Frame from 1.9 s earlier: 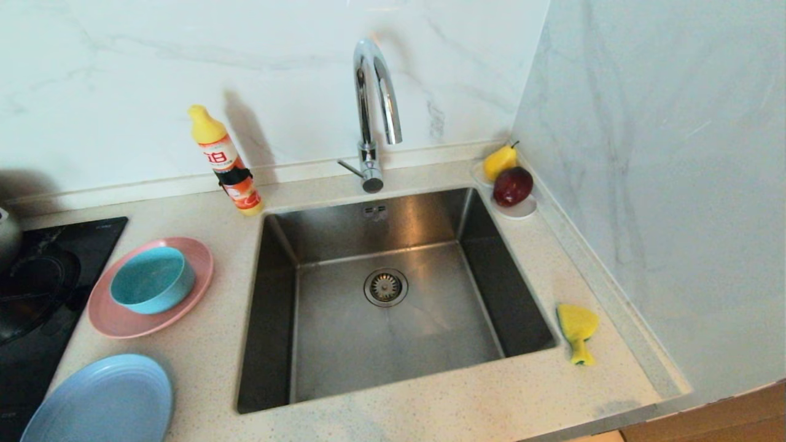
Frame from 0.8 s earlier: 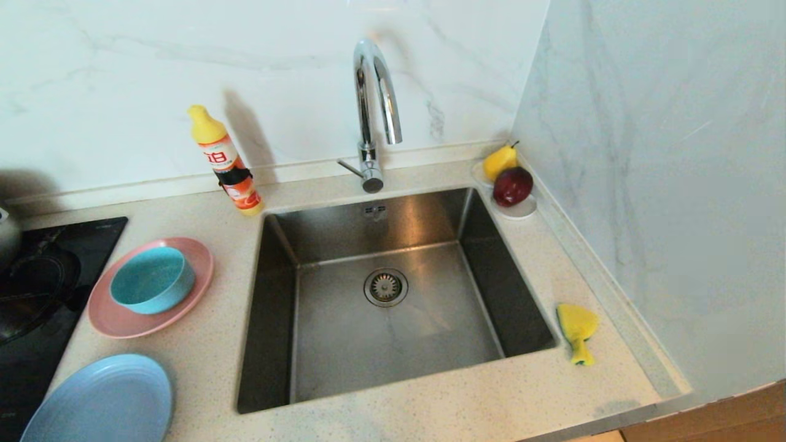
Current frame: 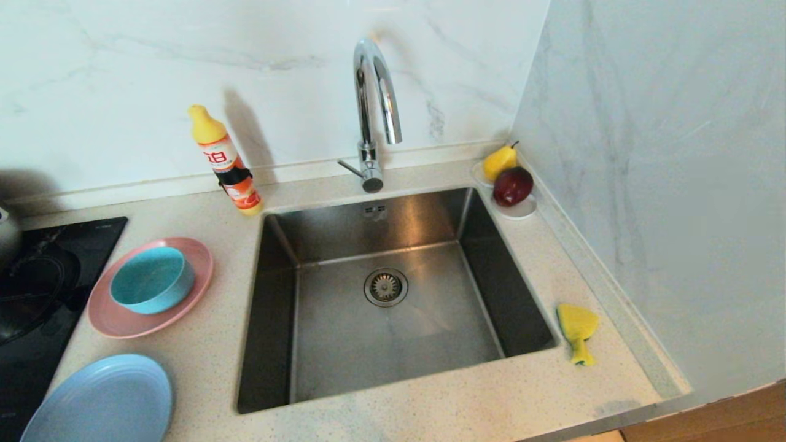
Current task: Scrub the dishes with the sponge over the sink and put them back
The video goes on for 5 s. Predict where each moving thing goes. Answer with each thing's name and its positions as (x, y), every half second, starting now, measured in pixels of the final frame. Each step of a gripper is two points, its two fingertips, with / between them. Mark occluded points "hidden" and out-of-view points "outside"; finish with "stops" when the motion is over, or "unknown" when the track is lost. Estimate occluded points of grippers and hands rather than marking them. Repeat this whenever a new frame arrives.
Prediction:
robot's left gripper: outside (99, 221)/(100, 221) (164, 219)/(169, 218) (163, 238)/(205, 229) (173, 232)/(226, 222) (184, 226)/(238, 216) (193, 214)/(247, 206) (201, 203)/(253, 194) (206, 197)/(256, 189) (210, 195)/(259, 188) (210, 192)/(259, 185)

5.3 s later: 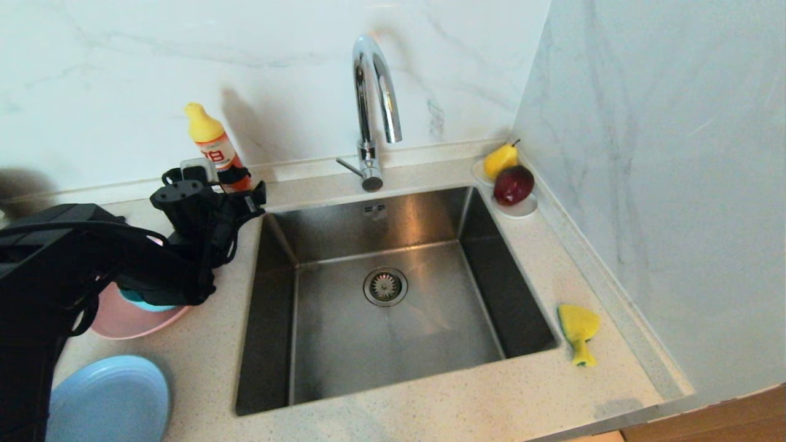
yellow dish soap bottle: (226, 162) (226, 162) (226, 162) (225, 161) (225, 159) (211, 141) (189, 113) (163, 70) (142, 32) (145, 14) (183, 5)
robot's left gripper: (208, 191)/(258, 183) (207, 183)/(258, 176) (209, 181)/(259, 174) (221, 178)/(250, 175) (226, 178)/(249, 175) (209, 160)/(235, 156) (192, 139)/(220, 135) (173, 109)/(206, 104) (142, 57)/(187, 57) (126, 13)/(180, 22) outside

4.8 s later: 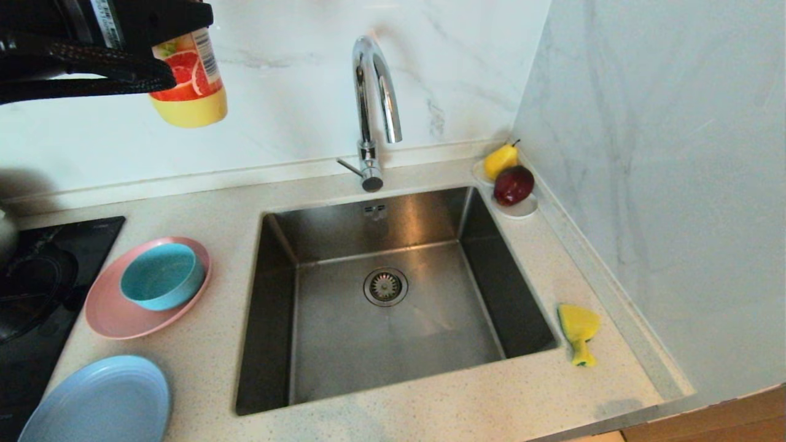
yellow dish soap bottle: (157, 7) (222, 0) (356, 0) (457, 27) (506, 81) (530, 142) (547, 197) (550, 243) (548, 270) (542, 289) (533, 308)
robot's left gripper: outside/(203, 9) outside outside (434, 13)/(487, 32) (469, 100)/(512, 123) (476, 160)/(511, 184) (491, 204)/(519, 232) (502, 247)/(526, 275) (504, 272)/(526, 301) (498, 291)/(516, 321) (493, 305)/(508, 335)

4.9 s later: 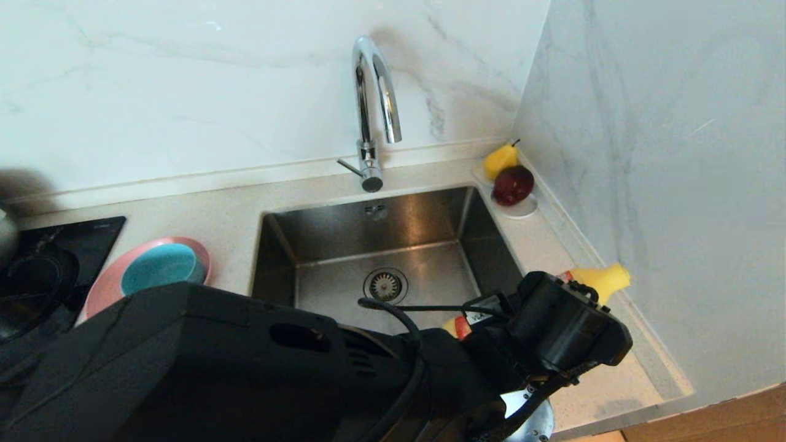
yellow dish soap bottle: (536, 303) (525, 320) (523, 328) (520, 331) (516, 334) (514, 333) (513, 332) (511, 332) (510, 333) (509, 333) (514, 327)
robot's left gripper: (494, 300)/(510, 330) (488, 312)/(500, 341) (488, 316)/(497, 345) (485, 318)/(493, 346) (483, 317)/(489, 345) (482, 318)/(487, 345) (483, 312)/(487, 339) (480, 313)/(484, 340) (479, 315)/(482, 341) (478, 315)/(481, 341) (482, 309)/(486, 335)

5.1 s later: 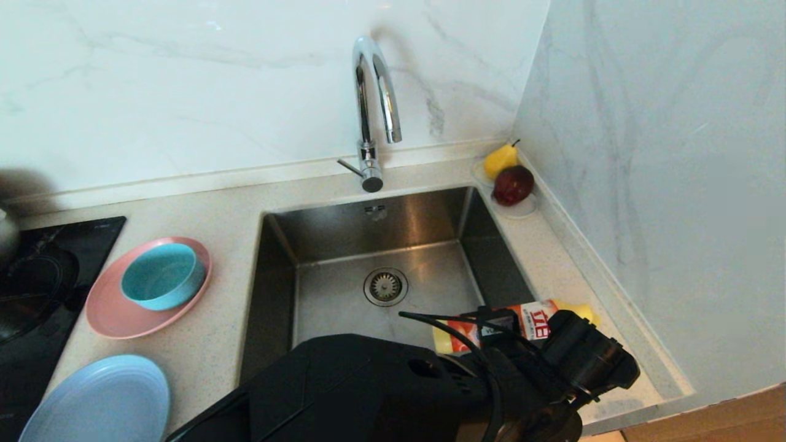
yellow dish soap bottle: (515, 327) (513, 328) (511, 331) (510, 334) (509, 332) (511, 317) (532, 247) (554, 177) (566, 108) (514, 42) (395, 0)
robot's left gripper: (482, 309)/(486, 335) (481, 310)/(485, 336) (480, 314)/(483, 340) (478, 317)/(481, 343) (478, 318)/(481, 344) (479, 309)/(486, 334) (487, 283)/(503, 307) (517, 213)/(543, 235) (513, 133)/(549, 149) (487, 52)/(530, 65) outside

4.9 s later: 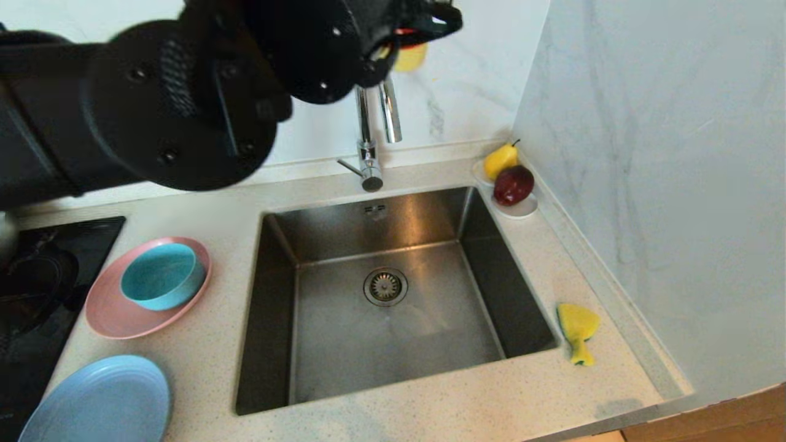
yellow dish soap bottle: (420, 0) (228, 0) (147, 4) (143, 60) (174, 107) (204, 127) (220, 136) (232, 143) (238, 150) stops
robot's left gripper: outside outside outside (139, 109)/(175, 102) (177, 139)/(206, 132) (202, 154)/(228, 147) (214, 158)/(238, 152) (225, 160)/(248, 155) (227, 169)/(250, 163) stops

